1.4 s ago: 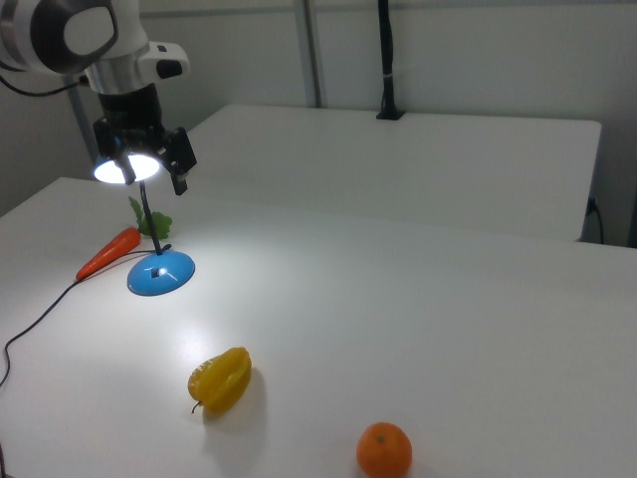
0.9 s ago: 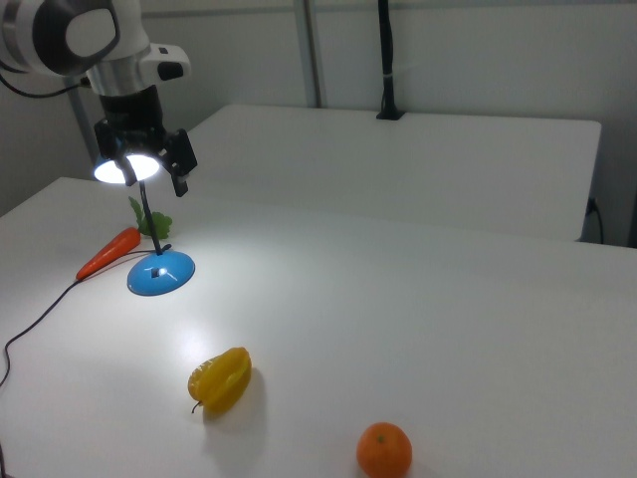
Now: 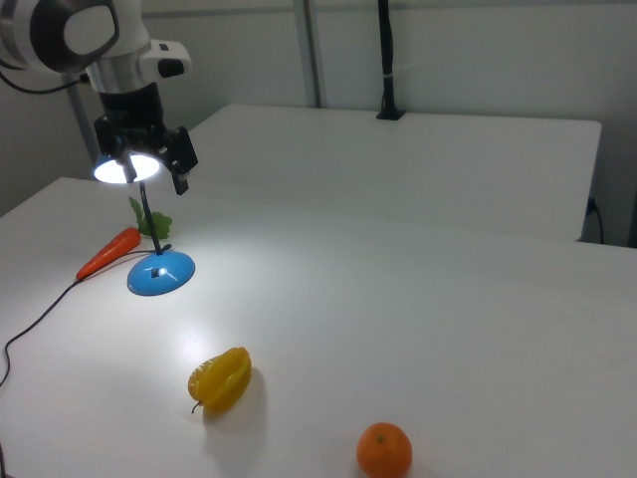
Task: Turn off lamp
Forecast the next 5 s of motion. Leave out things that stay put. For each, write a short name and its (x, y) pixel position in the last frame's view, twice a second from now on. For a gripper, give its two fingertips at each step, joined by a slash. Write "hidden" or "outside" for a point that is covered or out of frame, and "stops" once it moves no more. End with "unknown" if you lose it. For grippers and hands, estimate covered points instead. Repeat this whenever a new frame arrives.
gripper: (183, 192)/(137, 182) (177, 193)/(149, 187) (158, 196)/(158, 196) (142, 214)/(142, 214) (148, 227)/(147, 227) (157, 245)/(157, 245) (158, 263)/(157, 263) (153, 265)/(152, 265) stops

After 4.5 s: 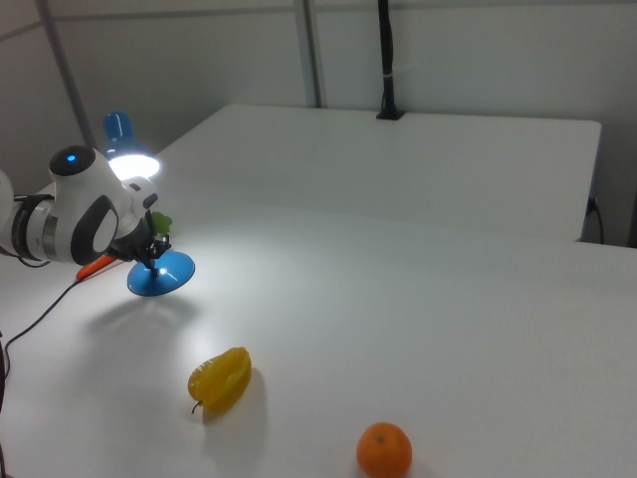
gripper: (153, 265)/(153, 265) (154, 270)/(153, 270) (154, 271)/(154, 271) (154, 271)/(154, 271) (154, 271)/(154, 272) (157, 278)/(156, 278) (159, 295)/(159, 295) (151, 291)/(144, 291) (155, 263)/(108, 260) (159, 204)/(110, 195) (179, 180)/(131, 172)

